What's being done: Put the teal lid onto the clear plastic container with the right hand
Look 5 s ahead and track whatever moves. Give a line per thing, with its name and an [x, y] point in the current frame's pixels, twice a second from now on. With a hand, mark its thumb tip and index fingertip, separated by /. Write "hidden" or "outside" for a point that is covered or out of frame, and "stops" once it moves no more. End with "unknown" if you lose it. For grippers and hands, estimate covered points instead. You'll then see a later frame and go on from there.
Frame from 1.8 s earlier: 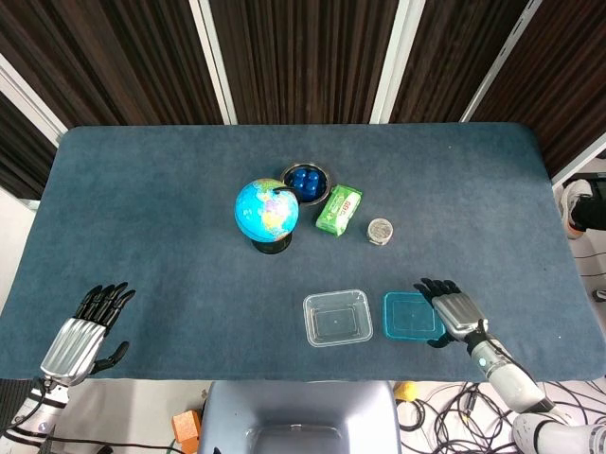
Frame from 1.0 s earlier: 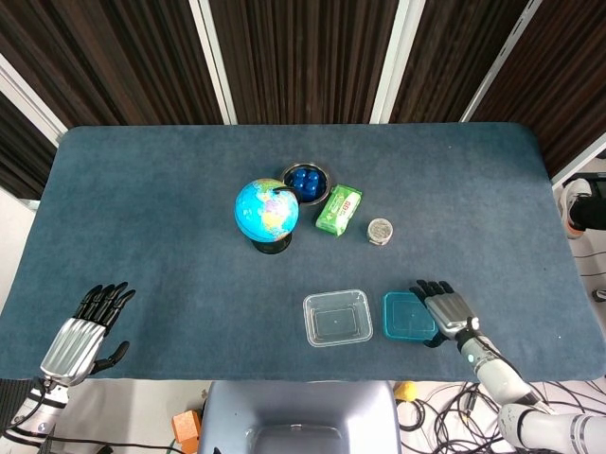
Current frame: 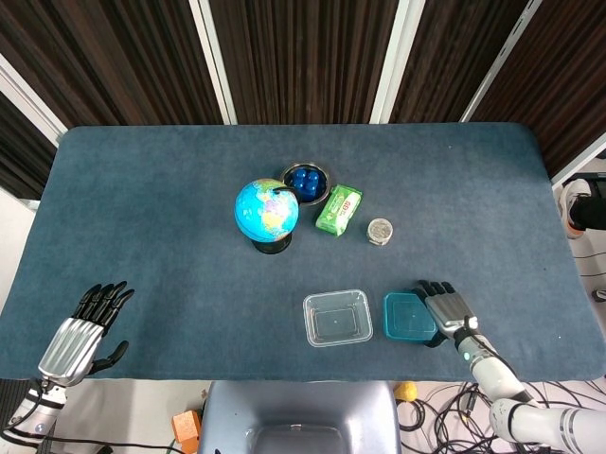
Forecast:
teal plastic lid: [414, 317] [414, 309] [404, 302] [371, 306] [340, 319] stops
right robot hand: [424, 343]/[412, 289] [424, 336]/[413, 281] [416, 329]/[404, 274] [386, 332]/[368, 276] [357, 341]/[335, 288] [357, 343]/[335, 289] [355, 344]/[334, 290] [358, 343]/[338, 289] [359, 342]/[339, 289] [358, 342]/[338, 289] [354, 345]/[334, 292]

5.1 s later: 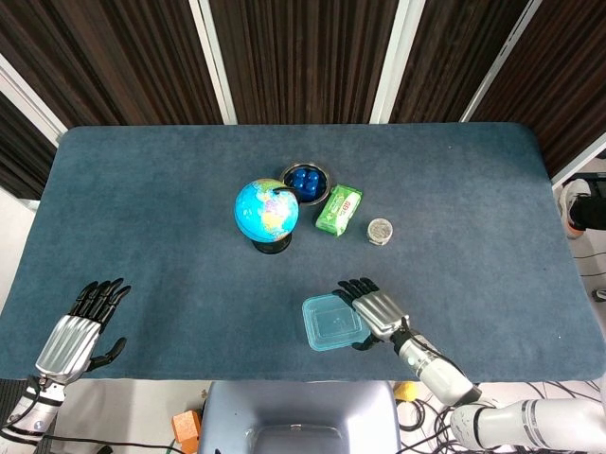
right robot hand: [352, 345]/[332, 292] [351, 346]/[330, 292] [357, 344]/[336, 291] [357, 340]/[336, 301] [348, 339]/[330, 307] [335, 336]/[316, 304] [328, 339]/[308, 304] [326, 340]/[307, 305] [326, 339]/[308, 305] [329, 338]/[313, 305] [337, 335]/[318, 298]

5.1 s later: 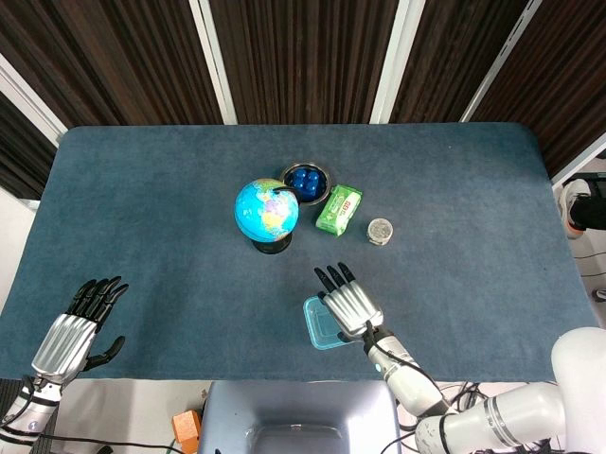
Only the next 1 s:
right robot hand: [339, 335]/[319, 296] [365, 332]/[339, 275] [490, 356]/[495, 291]

